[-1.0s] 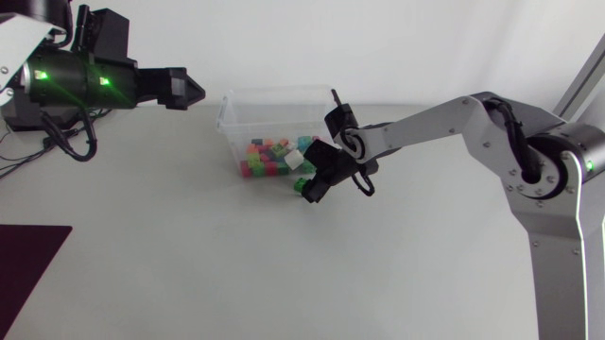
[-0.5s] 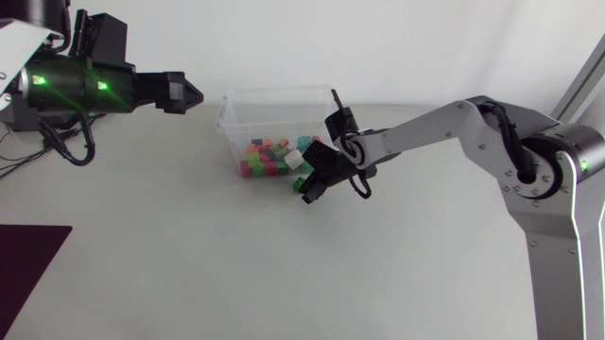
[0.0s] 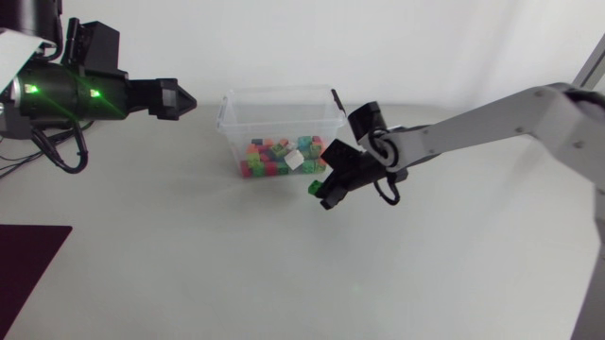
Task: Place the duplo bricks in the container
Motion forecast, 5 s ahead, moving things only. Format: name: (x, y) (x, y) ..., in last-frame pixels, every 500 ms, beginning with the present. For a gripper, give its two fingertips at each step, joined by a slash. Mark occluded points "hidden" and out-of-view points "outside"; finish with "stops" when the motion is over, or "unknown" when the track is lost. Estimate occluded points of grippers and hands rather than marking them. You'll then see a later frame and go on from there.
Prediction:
green duplo brick: (316, 189) (328, 116) (305, 85) (289, 83) (281, 124) (279, 154) stops
robot's left gripper: (160, 107)/(200, 109) (137, 123)/(180, 128) (113, 151)/(161, 164) (102, 182)/(151, 198) (100, 193)/(150, 209) (77, 199)/(132, 213) (63, 202)/(121, 215) (51, 196)/(112, 208) (47, 193)/(109, 204) (58, 199)/(116, 207) (75, 208)/(128, 212)
robot's right gripper: (317, 197)/(323, 190) (324, 128)/(334, 121) (301, 98)/(312, 92) (283, 93)/(294, 88) (275, 95)/(298, 87) (322, 51)/(361, 41) (423, 59)/(472, 49) (469, 120)/(524, 111) (479, 158)/(537, 149) (485, 181)/(544, 175) (475, 208)/(529, 206)

